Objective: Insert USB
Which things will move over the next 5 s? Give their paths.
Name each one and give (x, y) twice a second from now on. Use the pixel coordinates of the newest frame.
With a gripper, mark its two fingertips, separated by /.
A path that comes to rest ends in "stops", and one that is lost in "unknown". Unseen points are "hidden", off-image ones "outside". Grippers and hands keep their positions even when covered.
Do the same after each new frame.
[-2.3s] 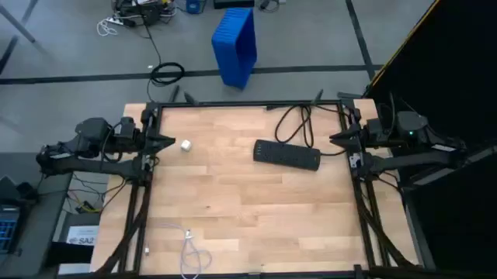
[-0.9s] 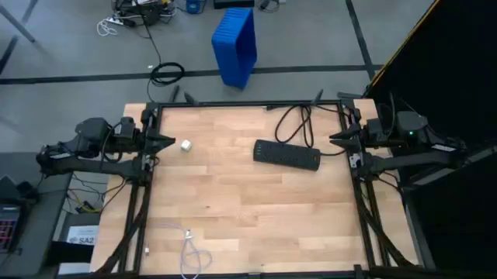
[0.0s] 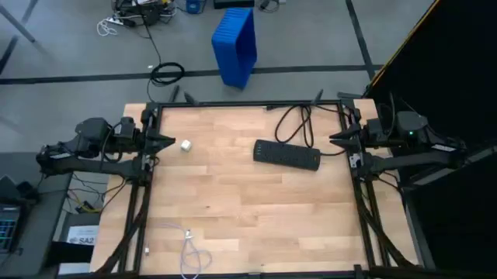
left gripper: (175, 139)/(175, 141) (175, 139)/(175, 141) (175, 139)/(175, 141) (176, 132)/(176, 134) (182, 128)/(183, 131) (191, 130)/(194, 134) (188, 134)/(193, 139) (182, 138)/(189, 146) (180, 140)/(187, 149) stops

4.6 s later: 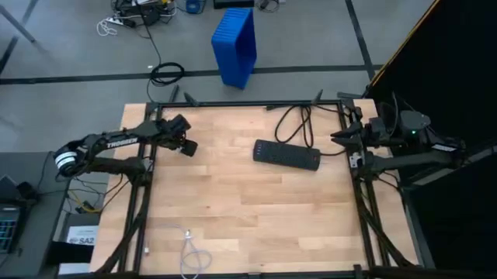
white USB charger plug: (182, 146) (183, 146) hidden (210, 148) (211, 150) (221, 163) (234, 180) (242, 188) (249, 193) (251, 191) (250, 185)
left gripper: (179, 142)/(183, 150) (180, 141)/(185, 149) (185, 140)/(191, 148) (207, 143)/(212, 152) (213, 145)/(217, 156) (223, 159)/(227, 170) (235, 175)/(238, 186) (244, 183)/(246, 194) (251, 188)/(253, 199) (252, 185)/(254, 197) (248, 179)/(252, 191)
right gripper: (330, 136)/(331, 139) (330, 135)/(331, 139) (330, 135)/(331, 139) (333, 132)/(333, 136) (303, 142)/(308, 149) (284, 158)/(288, 164) (271, 175)/(271, 180) (255, 182)/(256, 194) (248, 186)/(249, 200) (247, 184)/(249, 196) (247, 179)/(248, 191)

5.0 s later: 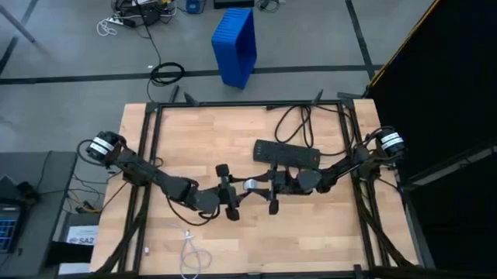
white USB charger plug: (250, 185) (249, 179) (248, 176) (248, 177) (248, 178) (248, 181) (247, 193) (245, 203) (240, 200) (246, 196) (251, 194)
left gripper: (248, 179)/(252, 191) (244, 178)/(250, 189) (241, 175)/(249, 186) (241, 167)/(248, 183) (247, 171)/(251, 184) (245, 174)/(251, 185) (247, 184)/(250, 198) (247, 193)/(248, 207) (244, 193)/(243, 206) (250, 189)/(251, 202) (254, 187)/(255, 201)
right gripper: (247, 179)/(248, 191) (247, 172)/(248, 183) (247, 169)/(247, 180) (247, 170)/(247, 181) (247, 171)/(247, 181) (246, 172)/(247, 184) (252, 178)/(252, 194) (256, 184)/(257, 203) (257, 191)/(260, 209) (253, 188)/(257, 206) (248, 185)/(250, 203)

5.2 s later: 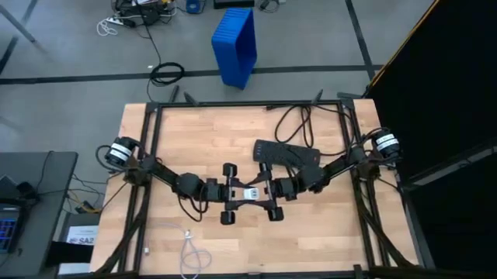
white USB cable: (186, 250) (186, 250) (186, 250) (186, 250) (186, 250) (186, 250) (186, 250) (186, 250) (187, 250) (188, 251) (202, 227)
left gripper: (254, 188)/(255, 201) (255, 188)/(255, 201) (252, 186)/(255, 202) (247, 181)/(248, 197) (232, 194)/(233, 208) (218, 206)/(218, 219) (183, 220)/(180, 230) (163, 226)/(159, 234) (163, 227)/(160, 233) (166, 228)/(163, 231) (188, 204)/(188, 207)
right gripper: (245, 184)/(247, 202) (247, 188)/(248, 201) (246, 187)/(247, 199) (244, 183)/(245, 196) (243, 186)/(244, 198) (242, 189)/(243, 200) (242, 191)/(243, 202) stops

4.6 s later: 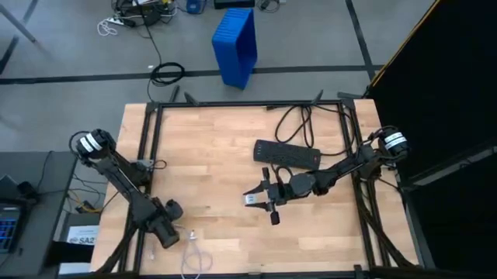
white USB charger plug: (251, 199) (250, 198) (250, 196) (254, 192) (261, 187) (260, 187) (260, 186) (258, 183) (256, 189) (258, 195) hidden
white USB cable: (189, 251) (206, 221) (218, 198) stops
left gripper: (166, 228)/(164, 231) (194, 198)/(193, 201) (219, 177)/(220, 182) (237, 182)/(237, 191) (257, 181)/(256, 193) (258, 183)/(261, 197) (261, 180)/(261, 194) (258, 179)/(259, 191) (257, 184)/(258, 196) (261, 189)/(260, 201) (262, 188)/(261, 200)
right gripper: (242, 195)/(244, 205) (243, 193)/(244, 204) (243, 191)/(244, 202) (247, 186)/(248, 198) (256, 181)/(256, 193) (255, 182)/(255, 194) (254, 181)/(255, 193) (254, 177)/(255, 190) (258, 178)/(259, 193) (267, 180)/(269, 194) (272, 182)/(273, 195)

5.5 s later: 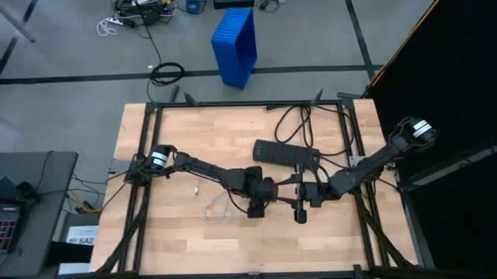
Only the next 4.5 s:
left gripper: (262, 187)/(262, 201) (234, 180)/(235, 193) (205, 173)/(207, 185) (197, 177)/(199, 187) (198, 182)/(200, 191) (214, 183)/(216, 190) (234, 183)/(235, 189) (235, 190)/(233, 196) (219, 171)/(219, 179) (202, 171)/(201, 178)
right gripper: (275, 184)/(276, 198) (277, 186)/(278, 199) (280, 188)/(280, 200) (279, 188)/(279, 199) (277, 187)/(277, 198) (276, 187)/(276, 198) (276, 187)/(276, 198) (276, 187)/(276, 198) (285, 178)/(285, 189) (300, 162)/(300, 172)

